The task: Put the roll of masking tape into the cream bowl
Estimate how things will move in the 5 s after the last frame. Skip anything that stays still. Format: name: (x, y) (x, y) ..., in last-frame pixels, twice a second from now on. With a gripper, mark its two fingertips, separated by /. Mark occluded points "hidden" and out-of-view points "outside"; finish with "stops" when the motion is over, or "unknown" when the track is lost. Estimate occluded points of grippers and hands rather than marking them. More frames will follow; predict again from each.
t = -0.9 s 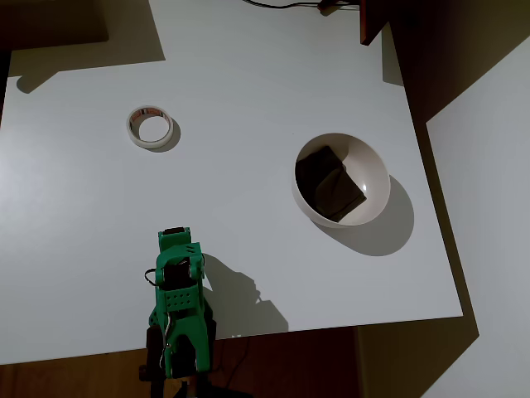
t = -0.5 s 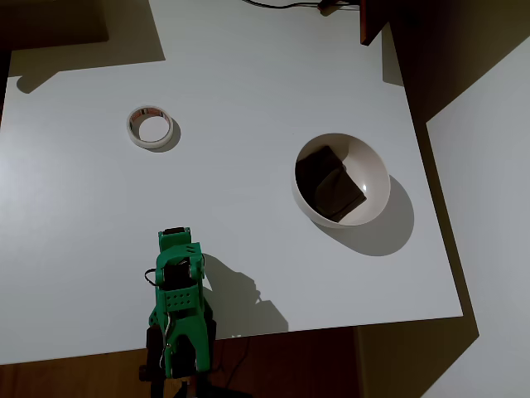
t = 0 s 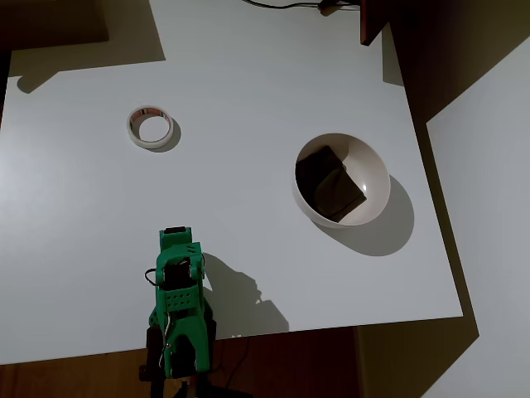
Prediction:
roll of masking tape: (150, 127) (150, 127) (150, 127) (150, 127) (150, 127) (150, 127) (150, 127) (150, 127) (152, 130) (151, 125) (158, 98)
gripper: (177, 233)/(177, 233) (165, 205)/(165, 204) (163, 161)/(163, 160) (165, 143)/(166, 133) (157, 151)/(157, 129) (153, 154)/(152, 133) (165, 154)/(165, 133) (157, 155)/(156, 136) (152, 154)/(152, 151) (152, 151)/(152, 148) (149, 122)/(149, 118)

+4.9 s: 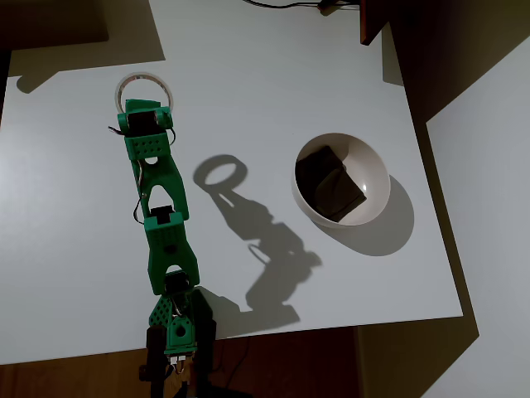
roll of masking tape: (144, 99) (214, 90) (324, 142) (364, 171) (365, 182) (353, 188) (349, 192) stops
gripper: (146, 125)/(146, 121) (211, 120)/(212, 116) (311, 167)/(313, 164) (358, 187)/(361, 185) (346, 197)/(349, 195) (343, 192)/(346, 189) (304, 157)/(304, 157) (220, 130)/(220, 130) (164, 178)/(164, 178) (164, 202)/(164, 202) (177, 218)/(177, 218)

